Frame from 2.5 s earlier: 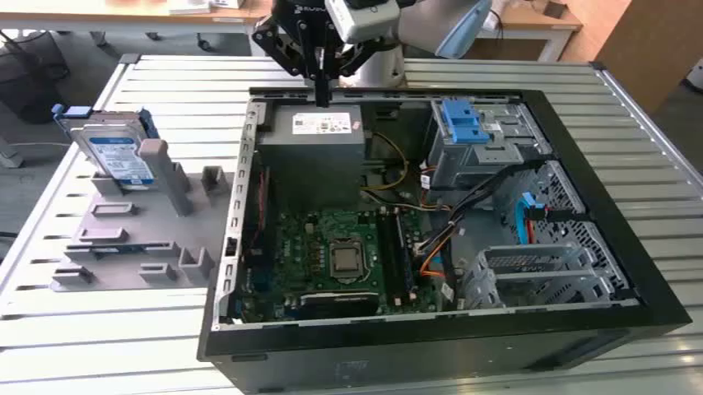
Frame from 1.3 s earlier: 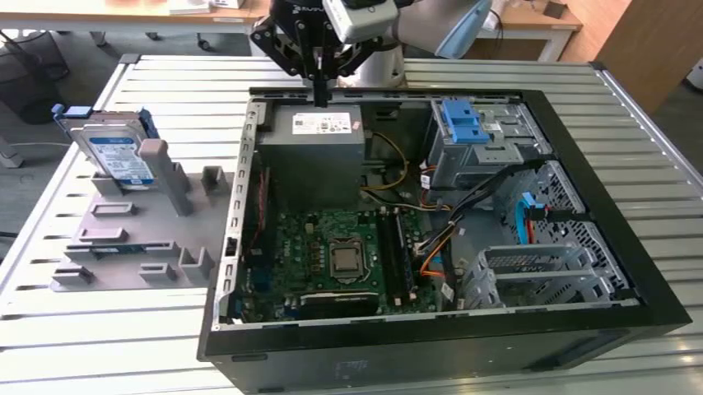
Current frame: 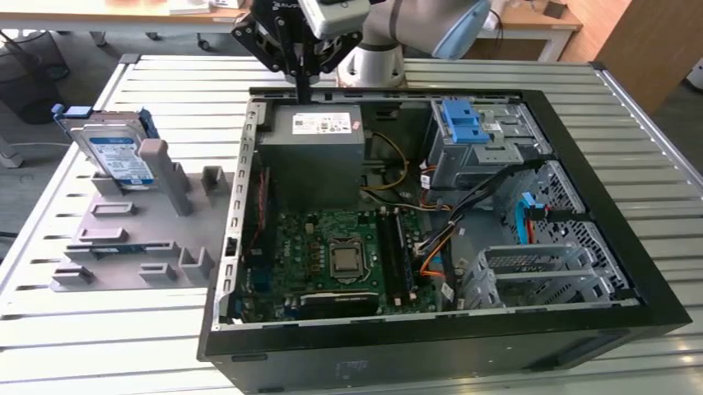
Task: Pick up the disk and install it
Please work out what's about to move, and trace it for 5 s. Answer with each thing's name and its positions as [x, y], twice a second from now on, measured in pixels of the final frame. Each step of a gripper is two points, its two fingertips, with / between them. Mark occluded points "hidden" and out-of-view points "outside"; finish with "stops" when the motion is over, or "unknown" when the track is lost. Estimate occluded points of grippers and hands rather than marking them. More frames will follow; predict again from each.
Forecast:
gripper: [306, 100]/[306, 100] [299, 100]/[299, 100] [291, 100]/[291, 99] [284, 100]/[283, 100] [277, 100]/[277, 100] [270, 100]/[270, 100] [263, 100]/[263, 100] [257, 100]/[256, 100] [250, 100]/[249, 100] [243, 100]/[242, 100] [236, 100]/[236, 100]

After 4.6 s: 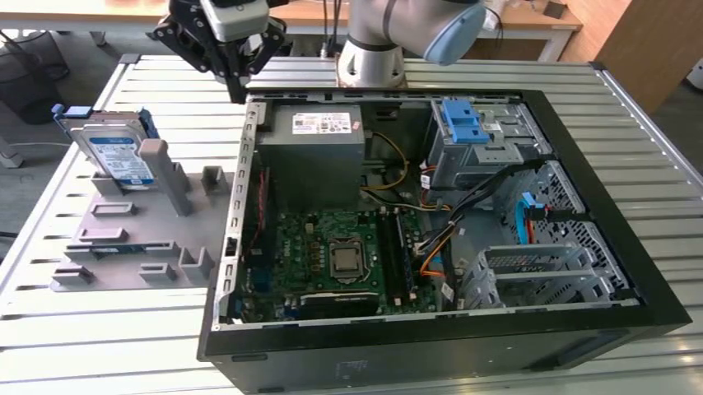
gripper: [241, 100]/[241, 100] [235, 101]/[234, 101] [229, 101]/[228, 101] [222, 101]/[222, 101] [217, 101]/[216, 101] [210, 101]/[210, 101] [204, 101]/[204, 101] [197, 101]/[197, 101] [187, 101]/[186, 101] [180, 101]/[179, 101] [173, 101]/[172, 101]

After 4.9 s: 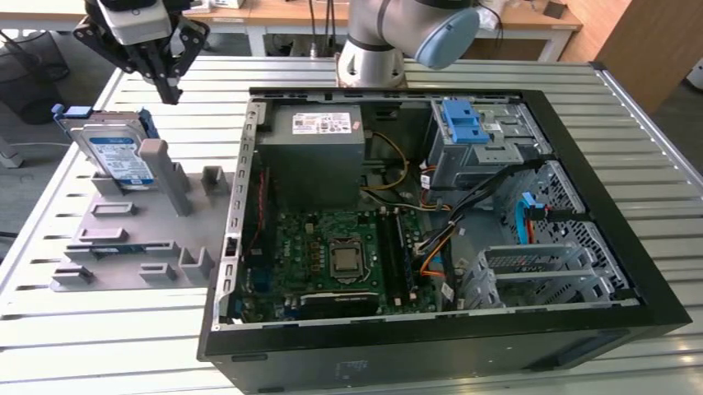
gripper: [174, 101]/[173, 101] [167, 101]/[167, 101] [160, 101]/[160, 101] [153, 101]/[153, 101] [147, 101]/[146, 101] [140, 101]/[139, 101] [133, 102]/[133, 102] [127, 102]/[126, 102] [120, 102]/[120, 102] [114, 102]/[114, 102] [108, 101]/[108, 101]

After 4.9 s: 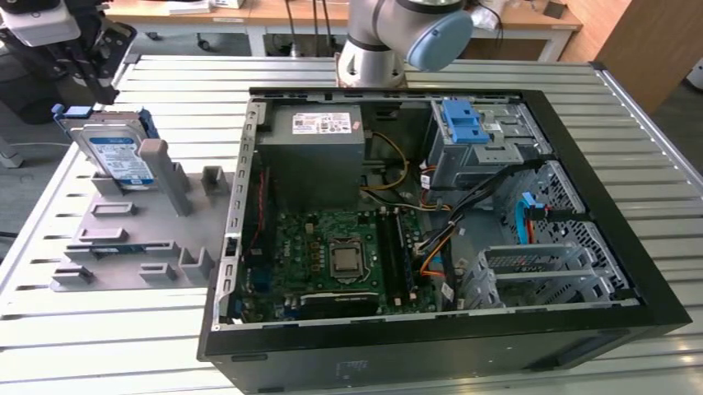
gripper: [109, 101]/[109, 101] [103, 101]/[103, 101] [97, 100]/[97, 100] [91, 99]/[91, 99] [85, 97]/[85, 97] [80, 96]/[79, 96] [74, 96]/[74, 96] stops

